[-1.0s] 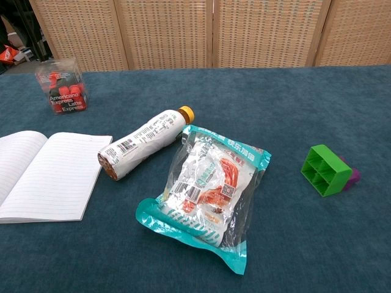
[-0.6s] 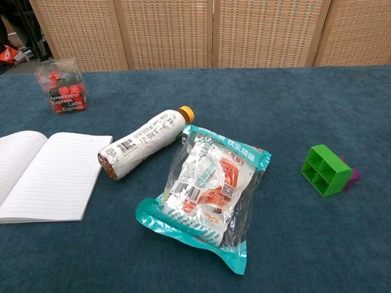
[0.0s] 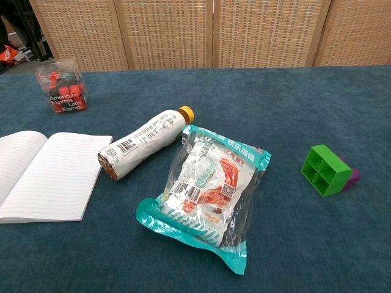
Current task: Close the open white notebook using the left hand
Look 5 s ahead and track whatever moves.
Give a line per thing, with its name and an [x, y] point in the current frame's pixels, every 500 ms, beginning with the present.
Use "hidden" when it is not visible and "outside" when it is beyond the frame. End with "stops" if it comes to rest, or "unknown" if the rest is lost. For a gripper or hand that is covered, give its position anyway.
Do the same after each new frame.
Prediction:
white lined notebook with yellow cover: [40, 174] [40, 174] [40, 174] [40, 174] [40, 174] [40, 174] [40, 174] [40, 174] [41, 171] [43, 157] [48, 149]

